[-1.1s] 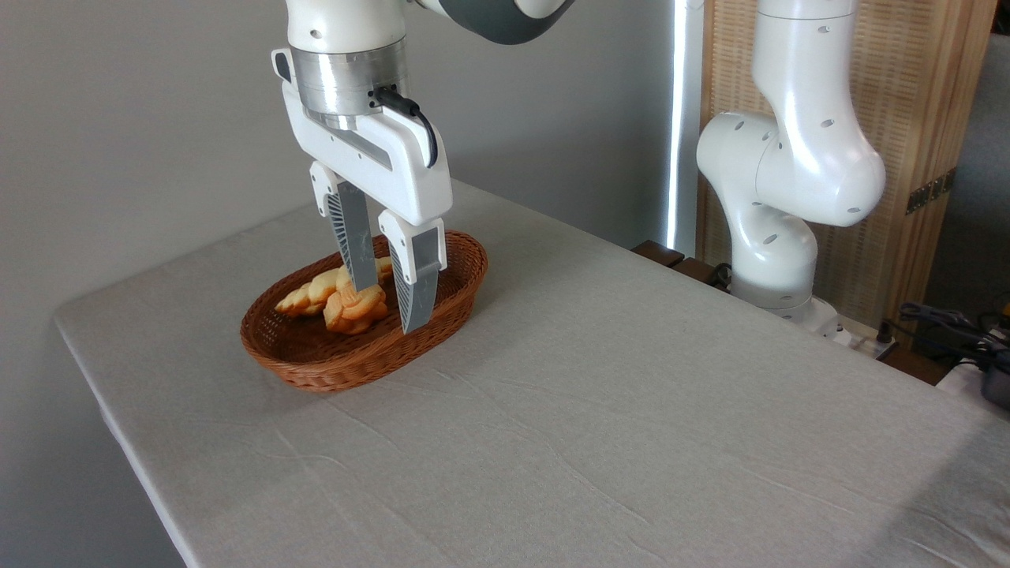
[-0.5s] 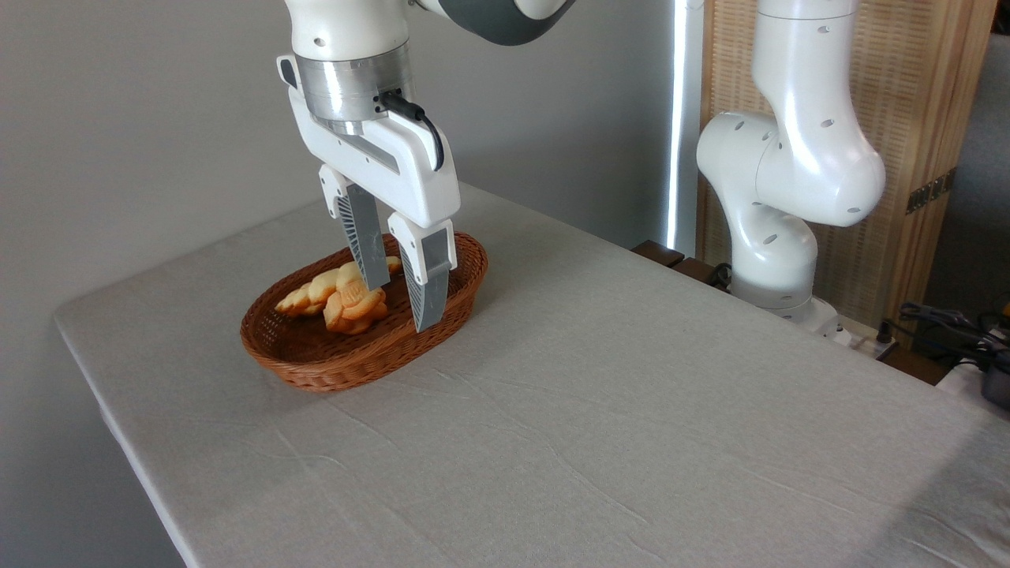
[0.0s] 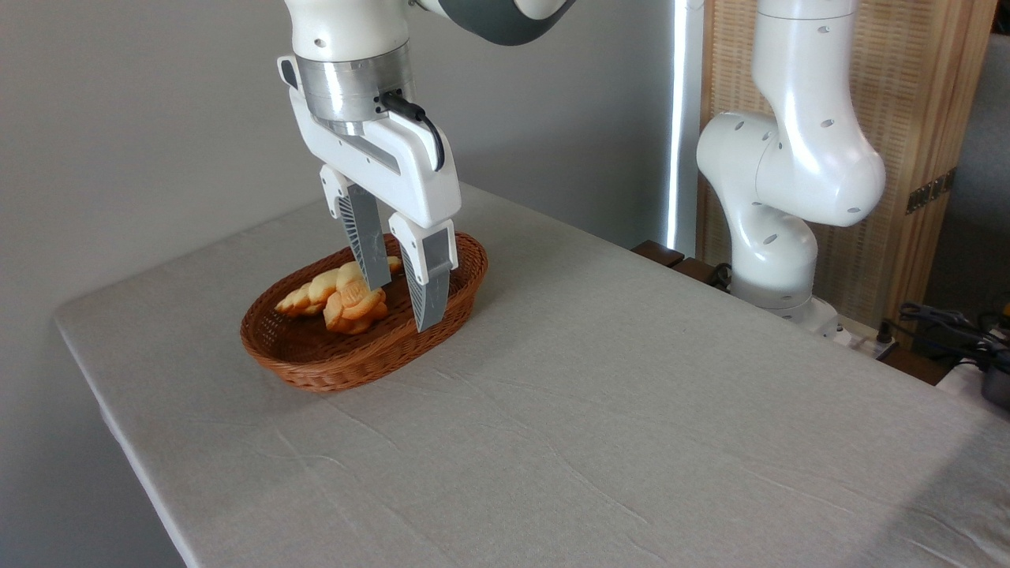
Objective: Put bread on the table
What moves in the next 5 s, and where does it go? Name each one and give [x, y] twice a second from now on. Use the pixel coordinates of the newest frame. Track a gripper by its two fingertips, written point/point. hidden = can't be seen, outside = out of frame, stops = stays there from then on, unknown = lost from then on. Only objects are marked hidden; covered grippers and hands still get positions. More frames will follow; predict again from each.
round golden bread roll: [355, 301] [355, 301] [355, 301] [355, 301] [355, 302] [356, 304] [354, 304] [358, 297] [394, 311] [448, 371] [472, 395]
robot gripper: [376, 289]/[423, 331] [376, 289]/[425, 331] [368, 277]/[410, 316] [354, 269]/[389, 305] [336, 282]/[368, 314] [344, 296]/[370, 322] [343, 293]/[360, 312] [344, 279]/[365, 299] [375, 286]/[405, 310] [426, 342]/[458, 367] [406, 337]/[447, 368]

